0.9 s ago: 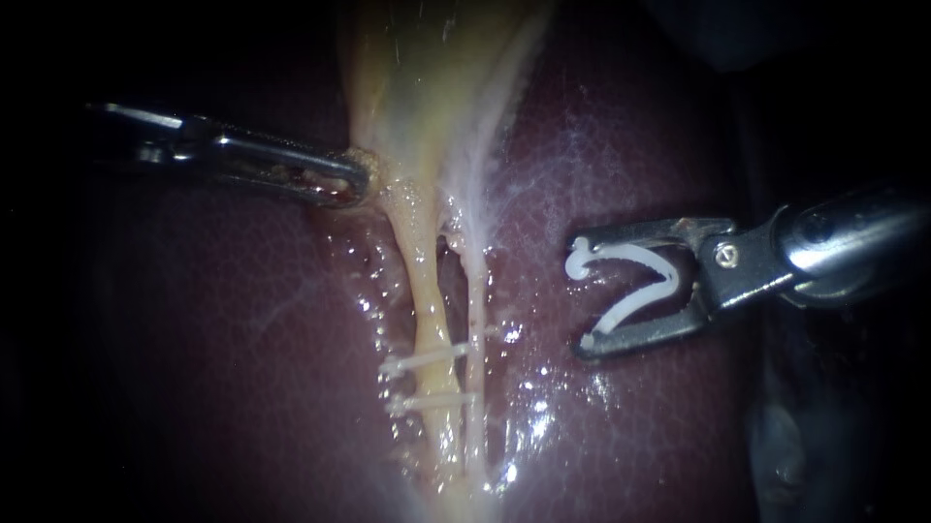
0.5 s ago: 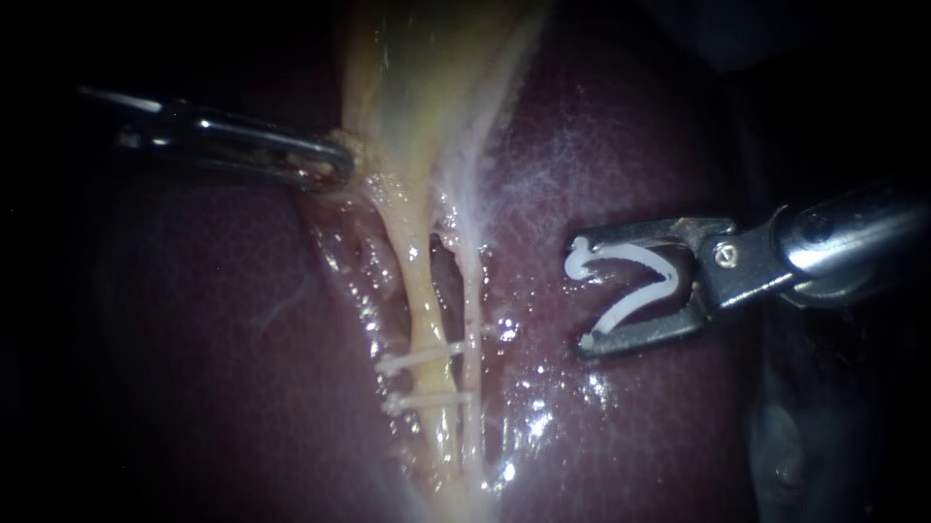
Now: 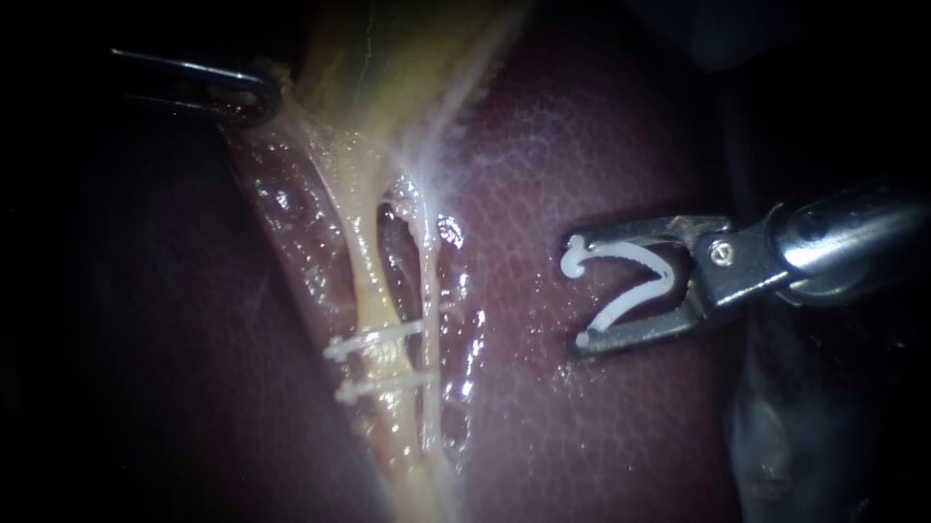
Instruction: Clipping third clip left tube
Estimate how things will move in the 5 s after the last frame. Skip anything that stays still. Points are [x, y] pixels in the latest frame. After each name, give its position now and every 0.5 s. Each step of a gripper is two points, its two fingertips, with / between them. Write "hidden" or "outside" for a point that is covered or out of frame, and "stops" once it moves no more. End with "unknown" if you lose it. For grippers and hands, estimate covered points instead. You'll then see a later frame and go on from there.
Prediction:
white surgical clip: [618, 283] [588, 263] [523, 272] [478, 284] [457, 296] [434, 292] [404, 278] [375, 264] [361, 262] [357, 267] [354, 272]
yellow-green gallbladder: [396, 61] [413, 70] [416, 72] stops
yellow duct tube: [377, 308] [391, 314] [396, 317] [399, 319] [399, 320] [397, 320] [391, 320] [385, 320] [381, 320] stops
left gripper: [279, 90]/[274, 112] [300, 113]/[294, 137] [306, 120]/[300, 142] [310, 124]/[304, 146] [313, 127]/[307, 148] stops
right gripper: [567, 238]/[573, 349] [538, 222]/[534, 330] [478, 237]/[467, 334] [439, 256]/[422, 336] [419, 272]/[404, 342] [392, 271]/[384, 336] [356, 260]/[357, 319] [321, 249]/[331, 302] [304, 249]/[315, 294] [299, 258]/[307, 293] [294, 267]/[298, 292]

